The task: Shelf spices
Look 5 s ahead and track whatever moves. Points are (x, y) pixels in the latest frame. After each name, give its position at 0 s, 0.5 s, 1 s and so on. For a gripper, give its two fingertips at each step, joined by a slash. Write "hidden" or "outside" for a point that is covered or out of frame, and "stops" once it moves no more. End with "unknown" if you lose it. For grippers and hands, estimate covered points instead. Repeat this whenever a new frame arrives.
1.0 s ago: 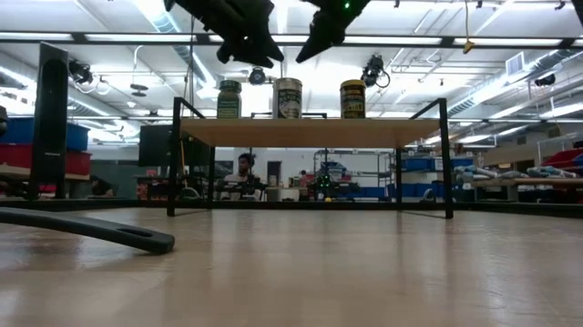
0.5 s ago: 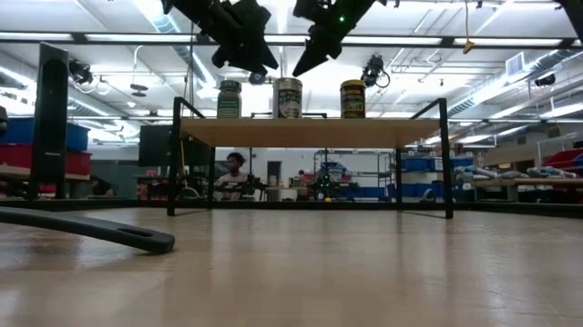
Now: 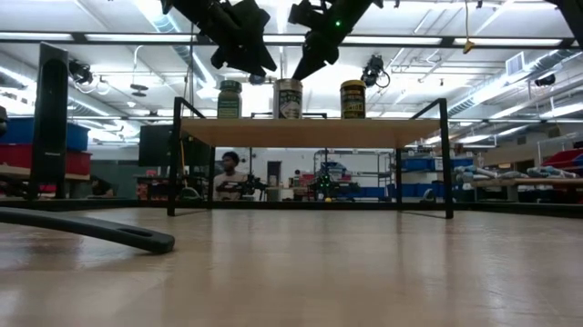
robot's left gripper: (265, 74)/(275, 69) (265, 75)/(275, 70) (265, 64)/(274, 59) outside outside (172, 41)/(162, 24) (172, 76)/(167, 67) (169, 87)/(164, 80) (157, 96)/(152, 90) (154, 94)/(146, 87) (153, 95)/(145, 88)
robot's right gripper: (293, 83)/(293, 83) (293, 81)/(293, 81) (290, 62)/(290, 62) outside outside (456, 5)/(456, 5) (453, 61)/(453, 61) (455, 80)/(455, 80) (474, 84)/(474, 85) (477, 82)/(476, 82) (475, 78)/(475, 78)

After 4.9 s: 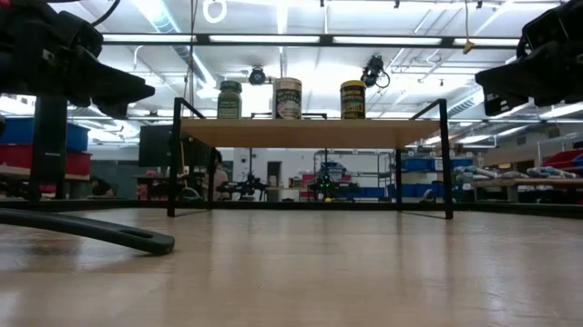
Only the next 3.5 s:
robot's left gripper: (153, 92)/(144, 85) (160, 100)/(155, 95) (162, 97)/(158, 91) stops
robot's right gripper: (477, 82)/(476, 82) (474, 61)/(474, 61) stops

